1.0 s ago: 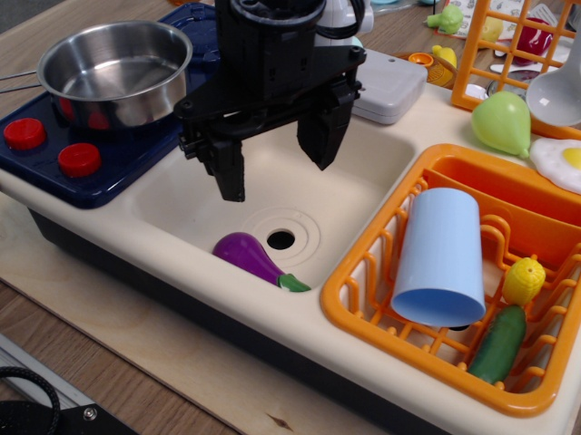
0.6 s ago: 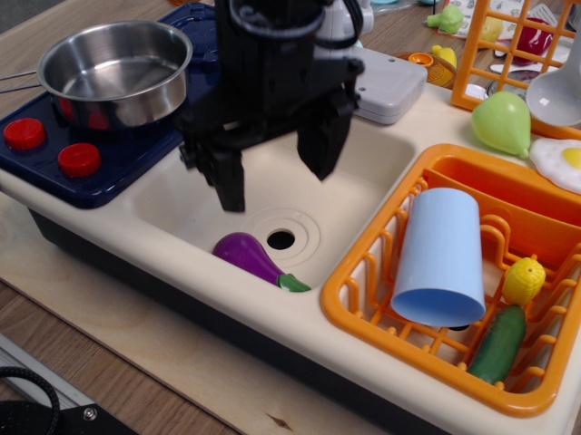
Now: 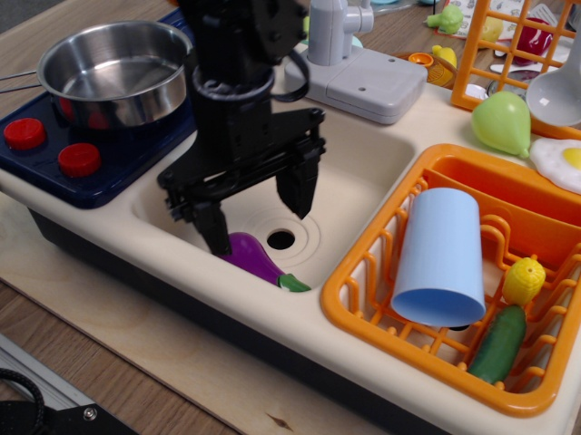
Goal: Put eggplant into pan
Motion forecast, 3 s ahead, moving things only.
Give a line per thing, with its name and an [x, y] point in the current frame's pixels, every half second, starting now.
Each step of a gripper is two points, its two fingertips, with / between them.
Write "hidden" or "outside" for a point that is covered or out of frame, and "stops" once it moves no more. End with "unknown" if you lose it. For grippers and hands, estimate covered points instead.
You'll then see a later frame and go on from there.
purple toy eggplant: [259, 267] [264, 261] [269, 256] [267, 254] [279, 248] [271, 224] [238, 102]
black robot gripper: [222, 254]/[301, 217] [227, 263]/[304, 230] [232, 272]/[306, 243] [219, 263]/[288, 241] [241, 261]/[300, 229] [233, 233]/[295, 208] [191, 105]/[261, 91]

